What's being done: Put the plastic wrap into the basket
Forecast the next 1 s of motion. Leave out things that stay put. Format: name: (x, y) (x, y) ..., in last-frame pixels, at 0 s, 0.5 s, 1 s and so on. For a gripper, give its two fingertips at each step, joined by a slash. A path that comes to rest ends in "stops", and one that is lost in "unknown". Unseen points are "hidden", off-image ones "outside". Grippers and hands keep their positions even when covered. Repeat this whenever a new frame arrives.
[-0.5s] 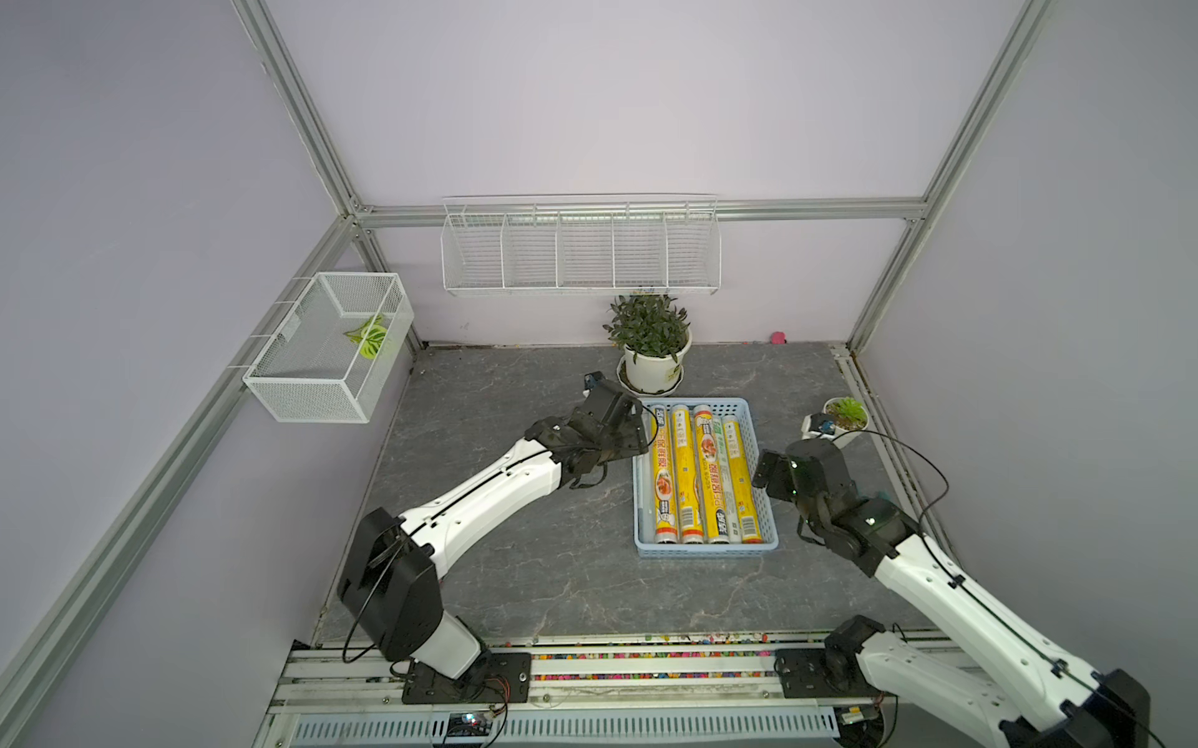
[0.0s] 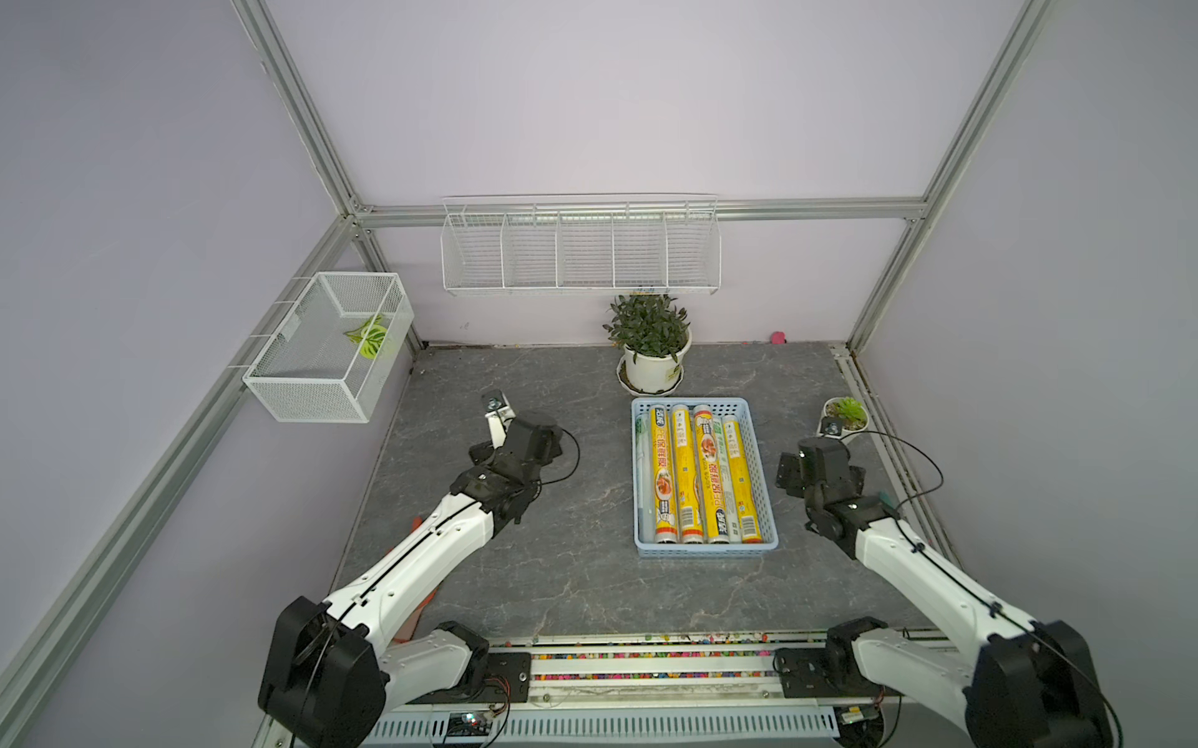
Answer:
left gripper: (479, 449)/(550, 428) (450, 458)/(516, 439) (429, 463)/(493, 441)

